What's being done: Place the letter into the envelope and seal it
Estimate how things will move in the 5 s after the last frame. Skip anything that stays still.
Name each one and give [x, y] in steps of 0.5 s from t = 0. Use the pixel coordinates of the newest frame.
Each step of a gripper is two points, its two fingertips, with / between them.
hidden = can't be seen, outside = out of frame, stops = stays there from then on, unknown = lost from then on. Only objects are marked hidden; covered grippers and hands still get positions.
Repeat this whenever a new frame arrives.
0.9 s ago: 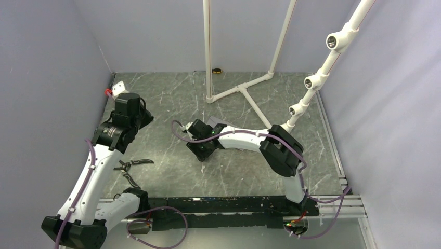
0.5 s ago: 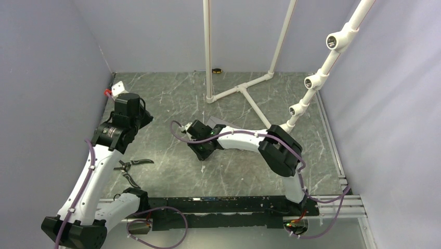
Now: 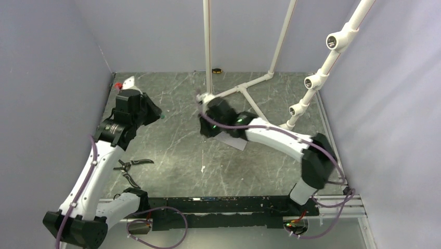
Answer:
green glue stick: [161, 115] [193, 94] [199, 89] [201, 85] [199, 79] [195, 70] [192, 66] [190, 65] [188, 65] [190, 66] [193, 70]
white glue cap: hidden [215, 95] [215, 93] [213, 90] [210, 82] [205, 72] [202, 68] [199, 66] [198, 66] [199, 66] [202, 70]
robot's left gripper: [157, 112]/[160, 110] [189, 89]/[191, 88] [199, 80]/[200, 79] [200, 80]/[201, 79] [200, 73]/[200, 72] [195, 65]/[194, 63] [193, 62]/[192, 60] [190, 55]/[189, 54] [189, 58]/[190, 57] [190, 62]/[191, 60] [193, 65]/[194, 64]
robot's right gripper: [202, 132]/[205, 130] [214, 97]/[216, 94] [213, 96]/[215, 92] [210, 93]/[213, 89] [208, 85]/[211, 81] [204, 75]/[206, 71] [199, 73]/[200, 69] [195, 66]/[196, 61] [194, 68]/[195, 65] [194, 68]/[195, 66] [197, 71]/[198, 70]

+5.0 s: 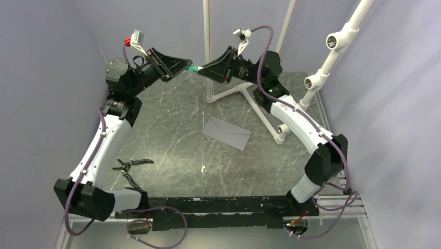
green glue stick: [193, 69] [197, 85] [195, 91] [192, 91] [191, 90] [190, 88] [194, 87] [192, 96] [189, 116] [190, 139] [192, 140]
white glue cap: [201, 69] [206, 85] [205, 91] [201, 90] [200, 89] [200, 87] [201, 88] [197, 100] [194, 121] [193, 145] [196, 146]
robot's left gripper: [193, 64]/[194, 63] [196, 76]/[196, 73] [195, 91]/[194, 88] [194, 89]/[193, 86] [193, 89]/[192, 86] [193, 88]/[192, 85] [198, 84]/[197, 80] [195, 92]/[195, 88] [191, 113]/[193, 110] [190, 142]/[194, 141] [186, 142]/[195, 139]
robot's right gripper: [197, 71]/[197, 69] [201, 80]/[203, 78] [202, 87]/[210, 78] [203, 89]/[212, 84] [201, 89]/[204, 89] [200, 88]/[201, 88] [201, 87]/[202, 87] [198, 96]/[204, 96] [213, 103]/[226, 103] [220, 114]/[235, 114] [225, 121]/[241, 121]

